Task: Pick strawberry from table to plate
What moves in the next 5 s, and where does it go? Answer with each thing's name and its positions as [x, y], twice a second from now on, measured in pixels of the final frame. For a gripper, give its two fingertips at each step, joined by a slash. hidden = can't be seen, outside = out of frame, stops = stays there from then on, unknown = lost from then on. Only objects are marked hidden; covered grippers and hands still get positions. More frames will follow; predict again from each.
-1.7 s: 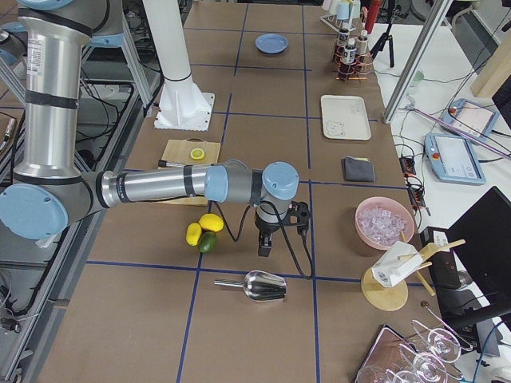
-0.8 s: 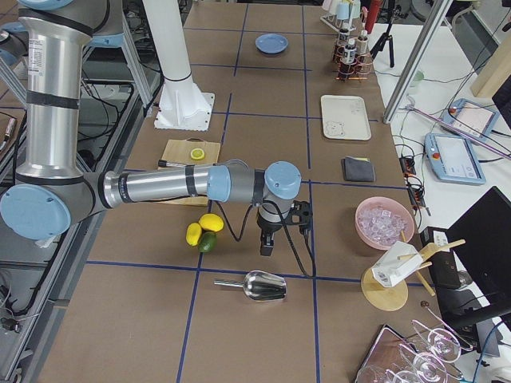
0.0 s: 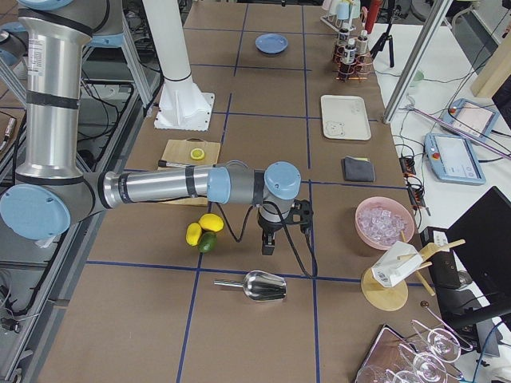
blue plate: [271, 43] [271, 43] [271, 43] [271, 43] [271, 43] [271, 43] [275, 51] [279, 62] [281, 74] [276, 87] [271, 100]
robot's left gripper: outside/[282, 2] [285, 13]/[280, 18] [281, 27]/[277, 32] [279, 32]/[274, 38] [278, 35]/[273, 40] [277, 38]/[274, 42] [277, 40]/[277, 41] [283, 43]/[283, 44] [279, 68]/[279, 69] [270, 91]/[270, 92] [267, 98]/[267, 98]
robot's right gripper: [266, 223]/[266, 250] [265, 223]/[265, 249] [265, 223]/[265, 250] [265, 223]/[265, 249] [266, 219]/[265, 245] [265, 218]/[264, 244] [267, 216]/[266, 243] [268, 214]/[267, 241] stops

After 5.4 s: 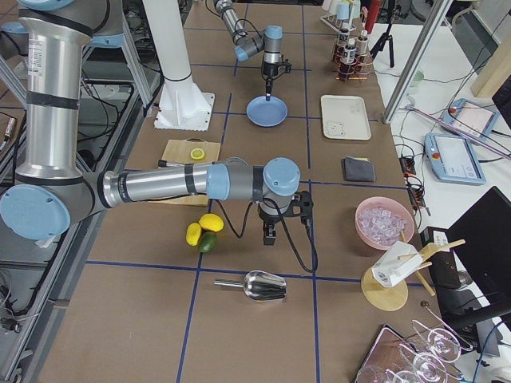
red strawberry: hidden hidden hidden hidden [265, 215] [265, 215] [265, 215] [265, 215] [265, 214] [266, 211] [267, 188]
robot's left gripper: [267, 100]/[267, 101] [266, 101]/[266, 102] [266, 102]/[266, 103] [267, 99]/[265, 102] [271, 93]/[270, 97] [284, 75]/[282, 79] [285, 65]/[282, 70] stops
robot's right gripper: [266, 212]/[267, 238] [266, 212]/[267, 238] [267, 212]/[267, 238] [267, 211]/[268, 237] [268, 207]/[269, 231] [268, 200]/[267, 222] [263, 200]/[263, 220] [264, 204]/[265, 221] [265, 207]/[265, 221] [265, 210]/[265, 219] [267, 198]/[267, 205]

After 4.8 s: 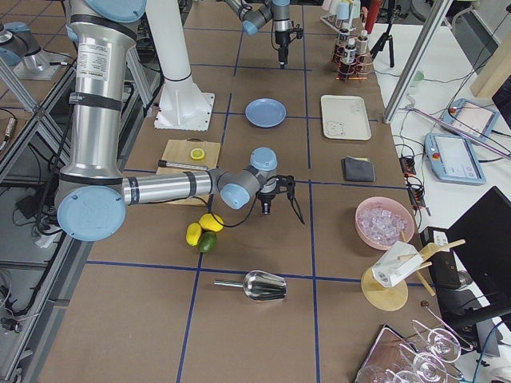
red strawberry: [266, 209] [268, 162] [262, 125] [261, 108] [263, 108] [264, 110] [265, 112] hidden hidden hidden [265, 113]
robot's left gripper: [285, 65]/[282, 69] [285, 64]/[282, 68] [284, 62]/[281, 66] [284, 62]/[281, 67] [284, 62]/[281, 67] [284, 62]/[281, 67] [284, 63]/[281, 67] [284, 58]/[281, 63] [288, 33]/[283, 39] [288, 8]/[280, 14] outside
robot's right gripper: [266, 209]/[266, 216] [269, 166]/[269, 173] [264, 116]/[262, 121] [260, 104]/[258, 109] [264, 108]/[262, 112] [265, 111]/[263, 116] [265, 112]/[262, 117] [269, 102]/[262, 116] [277, 126]/[271, 143] [280, 165]/[279, 186] [271, 211]/[274, 235]

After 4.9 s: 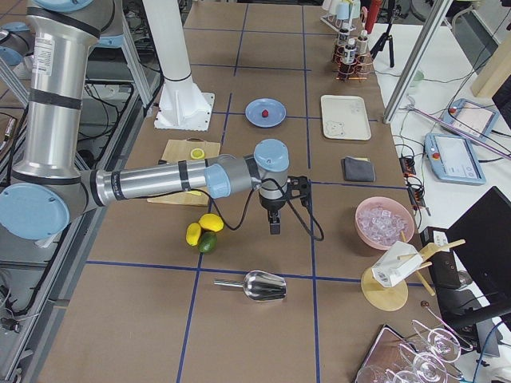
robot's right gripper: [272, 206]/[274, 230] [262, 229]/[266, 255] [259, 229]/[264, 256] [260, 226]/[265, 253] [260, 224]/[265, 251] [258, 224]/[263, 251] [256, 225]/[257, 252] stops

